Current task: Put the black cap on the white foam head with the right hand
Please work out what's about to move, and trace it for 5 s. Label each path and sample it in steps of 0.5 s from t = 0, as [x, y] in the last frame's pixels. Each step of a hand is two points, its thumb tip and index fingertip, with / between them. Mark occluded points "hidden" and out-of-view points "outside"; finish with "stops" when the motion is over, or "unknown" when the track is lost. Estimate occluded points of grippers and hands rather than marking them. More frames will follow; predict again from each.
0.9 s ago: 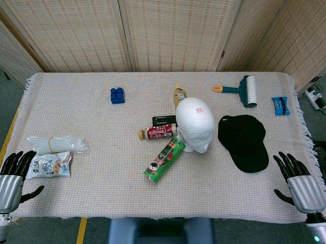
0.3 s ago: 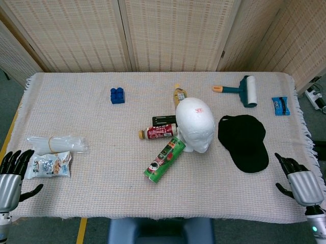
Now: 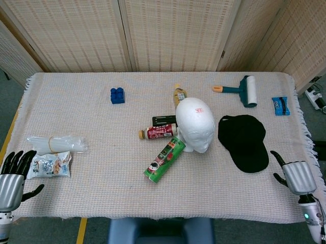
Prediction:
black baseball cap: [244, 142] [244, 142] [244, 142] [244, 142] [244, 142] [243, 140] [242, 132] [241, 125] [241, 121] [243, 114] [246, 97]
left robot hand: [44, 185]/[36, 151] [39, 180]/[30, 149] [39, 179]/[30, 149] [40, 180]/[31, 150] [41, 180]/[32, 150] [38, 178]/[28, 148] [35, 177]/[24, 147] [33, 176]/[22, 147] stops
right robot hand: [274, 174]/[270, 151] [268, 178]/[268, 159] [261, 174]/[262, 158] [260, 173]/[260, 158] [257, 170]/[256, 157] [254, 167]/[254, 155] [254, 159]/[256, 147] [255, 151]/[259, 141] [257, 147]/[261, 136] [263, 140]/[264, 129] [268, 126]/[268, 116]

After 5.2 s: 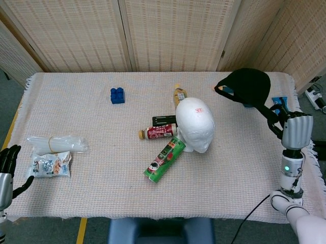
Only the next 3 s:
black baseball cap: [247, 89] [203, 87] [195, 109] [198, 120] [199, 125] stops
left robot hand: [33, 176]/[20, 146] [33, 177]/[19, 146] [28, 176]/[12, 145] [27, 175]/[11, 145] [25, 174]/[8, 144] [30, 178]/[16, 146] [40, 187]/[33, 152]
right robot hand: [269, 120]/[269, 110] [233, 115]/[233, 109] [219, 136]/[221, 131] [219, 145]/[221, 139] [226, 152]/[225, 142] [246, 164]/[245, 141] [274, 182]/[280, 149]

